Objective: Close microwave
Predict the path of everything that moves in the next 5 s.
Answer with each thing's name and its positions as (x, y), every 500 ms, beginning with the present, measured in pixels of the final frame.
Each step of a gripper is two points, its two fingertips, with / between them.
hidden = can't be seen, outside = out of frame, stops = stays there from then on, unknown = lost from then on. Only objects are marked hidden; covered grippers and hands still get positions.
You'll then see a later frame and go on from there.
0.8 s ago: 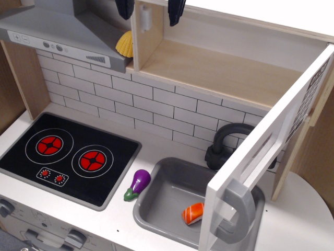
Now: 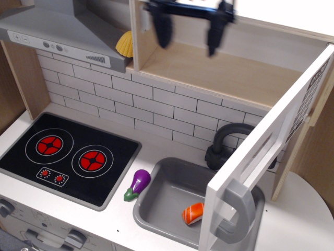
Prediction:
white microwave door: (266, 148) (264, 147) (255, 139) (246, 132) (237, 124) (232, 112) (227, 99) (222, 86) (221, 84) (222, 79) (223, 71)
black robot gripper: (164, 48)/(211, 55) (209, 72)/(259, 85) (208, 77)/(257, 93) (206, 82)/(255, 101) (205, 88)/(253, 109) (198, 96)/(246, 117) (192, 104)/(239, 124) (185, 111)/(233, 132) (171, 123)/(213, 139) (162, 126)/(201, 140) (158, 125)/(194, 137)

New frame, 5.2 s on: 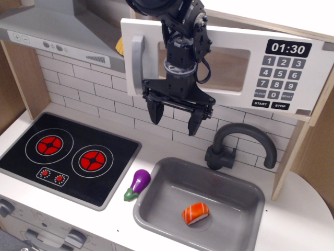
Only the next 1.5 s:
white microwave door: (223, 68) (226, 65) (228, 62) (230, 59)
black robot gripper: (156, 124)/(192, 135) (155, 119)/(189, 129) (153, 114)/(187, 123) (152, 110)/(186, 118)

